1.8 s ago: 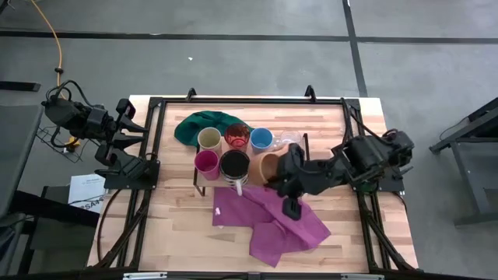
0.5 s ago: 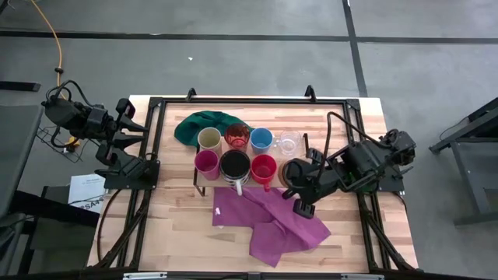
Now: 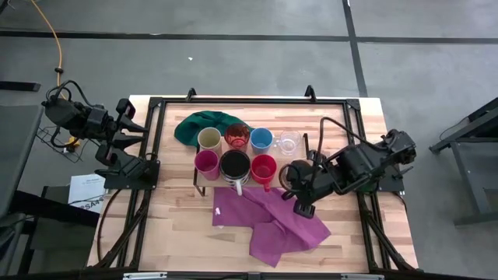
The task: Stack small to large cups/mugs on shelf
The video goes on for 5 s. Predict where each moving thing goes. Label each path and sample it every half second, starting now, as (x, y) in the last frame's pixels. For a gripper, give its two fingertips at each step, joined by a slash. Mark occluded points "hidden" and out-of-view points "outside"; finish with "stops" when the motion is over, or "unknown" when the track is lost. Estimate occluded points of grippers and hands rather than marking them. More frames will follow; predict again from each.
wooden cup with handle: (294, 174) (298, 175) (296, 172) (295, 170) (295, 168) (298, 164) (303, 159) (304, 157) (313, 139) (331, 120) (354, 99)
robot's left gripper: (149, 133)/(147, 139) (149, 133)/(147, 139) (149, 133)/(147, 139) (149, 133)/(147, 139) (149, 133)/(147, 139) (149, 133)/(147, 139) (149, 134)/(147, 140) (149, 134)/(147, 140) (149, 133)/(147, 139) (150, 128)/(148, 134) (150, 122)/(148, 128)
robot's right gripper: (294, 187)/(294, 187) (295, 188)/(295, 188) (293, 187)/(293, 187) (292, 185)/(292, 185) (293, 183)/(293, 183) (294, 181)/(294, 181) (299, 174)/(299, 174) (298, 174)/(298, 174) (303, 161)/(303, 161) (333, 129)/(333, 129) (353, 116)/(353, 116)

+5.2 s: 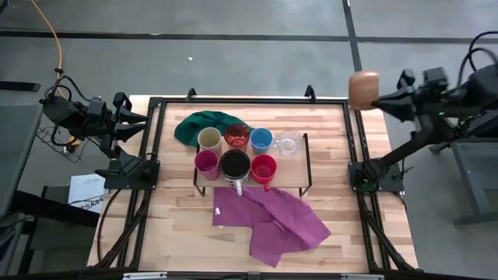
wooden cup with handle: (363, 90) (356, 102) (328, 137) (314, 155) (303, 167) (297, 171) (295, 172) (294, 172) stops
robot's right gripper: (367, 106)/(367, 106) (380, 103)/(380, 103) (337, 146)/(337, 146) (318, 167)/(318, 167) (305, 179)/(305, 179) (299, 184)/(299, 184) (297, 184)/(297, 184) (293, 187)/(293, 187) (292, 183)/(292, 183) stops

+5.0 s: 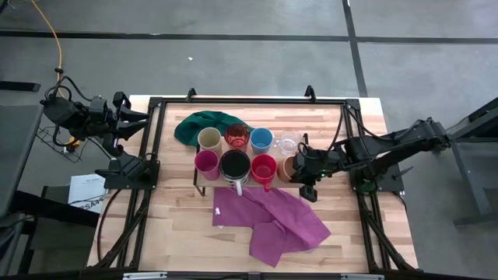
robot's right gripper: (290, 181)/(290, 181) (291, 183)/(291, 183) (291, 182)/(291, 180) (289, 183)/(289, 180) (299, 165)/(298, 163) (398, 140)/(395, 136) (376, 154)/(374, 151) (353, 143)/(352, 140) (340, 139)/(340, 136) (333, 136)/(332, 133) (311, 145)/(311, 143)

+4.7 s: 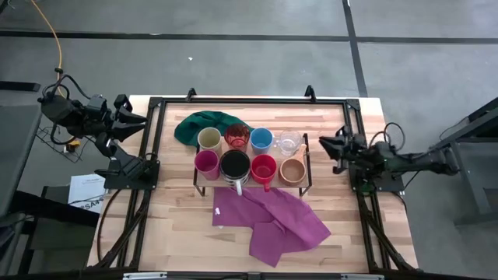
robot's left gripper: (149, 121)/(147, 126) (149, 121)/(148, 126) (149, 120)/(148, 126) (149, 122)/(147, 127) (149, 121)/(147, 126) (122, 110)/(121, 118) (59, 110)/(57, 119) (72, 140)/(70, 148) (121, 158)/(119, 166) (146, 163)/(144, 170) (164, 179)/(163, 185)
robot's right gripper: (319, 140)/(319, 138) (309, 150)/(309, 148) (307, 159)/(307, 157) (305, 166)/(306, 164) stops

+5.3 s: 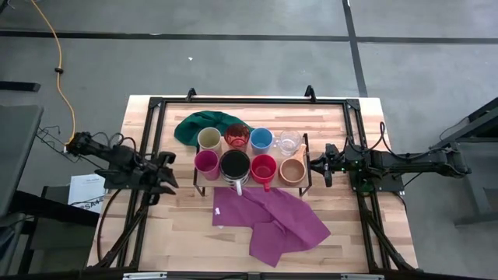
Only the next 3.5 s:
robot's left gripper: (176, 189)/(174, 195) (185, 192)/(183, 197) stops

